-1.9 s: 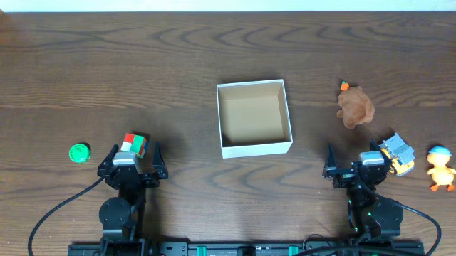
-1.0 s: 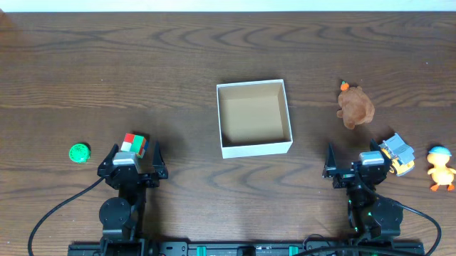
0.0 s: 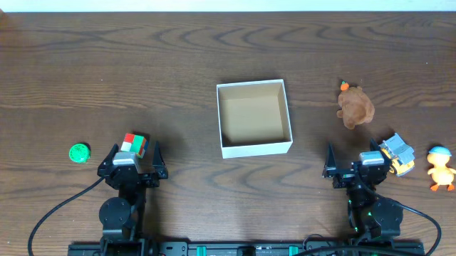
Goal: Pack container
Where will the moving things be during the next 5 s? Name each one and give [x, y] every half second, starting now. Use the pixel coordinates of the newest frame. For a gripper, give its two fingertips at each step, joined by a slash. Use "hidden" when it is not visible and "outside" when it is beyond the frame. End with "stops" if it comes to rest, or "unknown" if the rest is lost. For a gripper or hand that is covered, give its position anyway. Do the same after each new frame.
robot's left gripper: [118, 146]/[155, 144] [118, 146]/[155, 144] [118, 146]/[155, 144] [118, 146]/[155, 144] [118, 146]/[155, 143] [112, 141]/[151, 137] [109, 142]/[149, 134] [109, 153]/[149, 143] stops
robot's right gripper: [330, 145]/[369, 141] [330, 145]/[369, 141] [330, 145]/[369, 141] [330, 145]/[369, 141] [331, 144]/[369, 142] [333, 142]/[371, 142] [343, 132]/[383, 136] [359, 116]/[398, 126] [390, 132]/[427, 140] [387, 144]/[423, 148] [385, 148]/[417, 150]

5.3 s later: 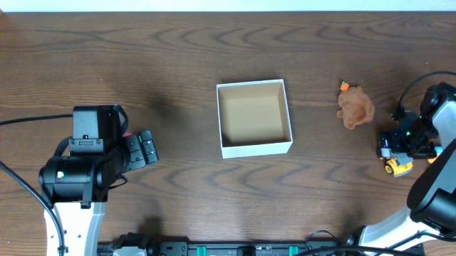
yellow and grey toy truck: [396, 156] [393, 157] [392, 157] [391, 157] [391, 157] [385, 144] [357, 122] [276, 103] [265, 109] [264, 114] [263, 115]
robot's right gripper: [380, 156]/[410, 158] [379, 152]/[403, 153] [381, 149]/[400, 150] [382, 149]/[402, 149] [385, 148]/[400, 149] [390, 141]/[406, 143] [344, 109]/[362, 110] [266, 91]/[283, 91] [256, 99]/[272, 100] [256, 106]/[275, 106] [261, 78]/[298, 76]

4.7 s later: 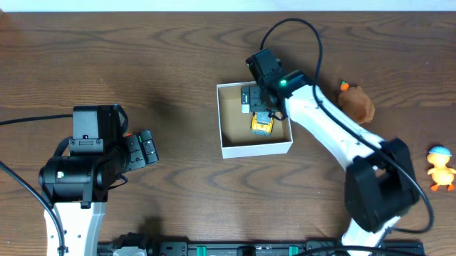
brown plush capybara: [355, 106] [355, 106] [355, 98] [355, 91] [350, 78] [307, 92] [263, 107] [237, 115] stops
robot's right gripper: [248, 101]/[281, 101] [317, 63]/[356, 65] [355, 95]/[390, 95] [354, 111]/[360, 110] [346, 77]/[353, 77] [253, 91]/[260, 91] [228, 108]/[251, 112] [224, 87]/[260, 92] [389, 87]/[417, 121] [453, 131]/outside [432, 144]/outside

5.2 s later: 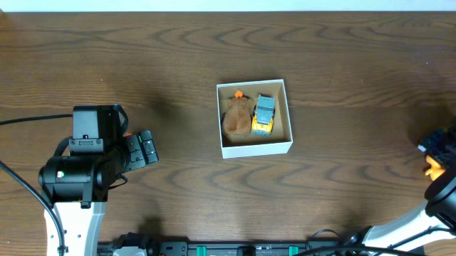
yellow duck with blue cap: [439, 166] [435, 154] [354, 95] [281, 111] [262, 136] stops
robot's left gripper: [109, 155]/[149, 144] [109, 155]/[149, 144] [109, 155]/[149, 145] [109, 156]/[149, 145] [109, 156]/[149, 145] [109, 156]/[149, 145] [109, 151]/[148, 138] [112, 139]/[146, 128] [114, 140]/[147, 138] [118, 140]/[150, 140] [120, 144]/[149, 144]
robot's right gripper: [427, 153]/[443, 166] [437, 145]/[438, 146] [350, 81]/[351, 81] [258, 113]/[259, 113] [249, 130]/[267, 121] [257, 113]/[275, 106] [362, 103]/[396, 121] [360, 118]/[390, 137] stops

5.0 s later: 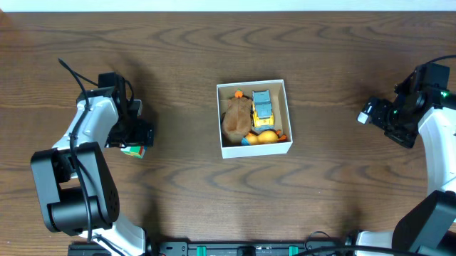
multicoloured puzzle cube: [134, 146] [135, 146] [137, 147] [193, 106] [233, 124] [235, 136] stops
robot's left gripper: [120, 144]/[149, 144] [127, 148]/[144, 148] [130, 149]/[145, 149] [174, 102]/[190, 107] [233, 118]/[247, 128] [227, 126]/[249, 140] [212, 104]/[241, 119] [233, 127]/[239, 130] [235, 139]/[241, 142] [233, 103]/[247, 111] [235, 123]/[241, 126]

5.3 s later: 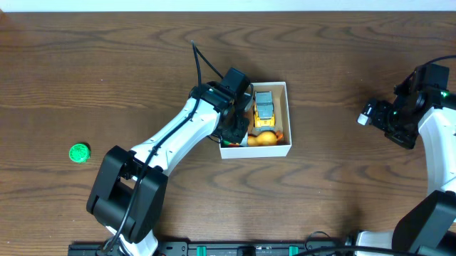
round green toy: [80, 153] [80, 153] [80, 153] [80, 153] [80, 153] [80, 153] [80, 153] [80, 153] [94, 145] [157, 108] [207, 79]
robot's left gripper: [232, 135]/[238, 138] [224, 110]/[241, 117] [98, 104]/[139, 91] [45, 150]/[67, 120] [69, 162]/[89, 136] [75, 168]/[94, 142] [75, 166]/[93, 142] [79, 161]/[90, 147] [80, 160]/[89, 149] [99, 120]/[112, 110] [217, 89]/[233, 93]

